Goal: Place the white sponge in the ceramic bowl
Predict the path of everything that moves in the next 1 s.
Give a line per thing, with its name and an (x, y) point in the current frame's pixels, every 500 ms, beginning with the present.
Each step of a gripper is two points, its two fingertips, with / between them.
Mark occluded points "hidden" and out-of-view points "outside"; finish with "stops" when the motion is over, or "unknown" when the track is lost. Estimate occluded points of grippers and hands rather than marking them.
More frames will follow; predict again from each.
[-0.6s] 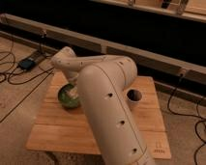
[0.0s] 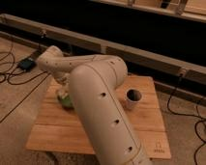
white sponge: (62, 93) (61, 96) (70, 96)
robot's right gripper: (68, 88)/(72, 93) (62, 87)/(71, 100) (70, 86)/(78, 100)

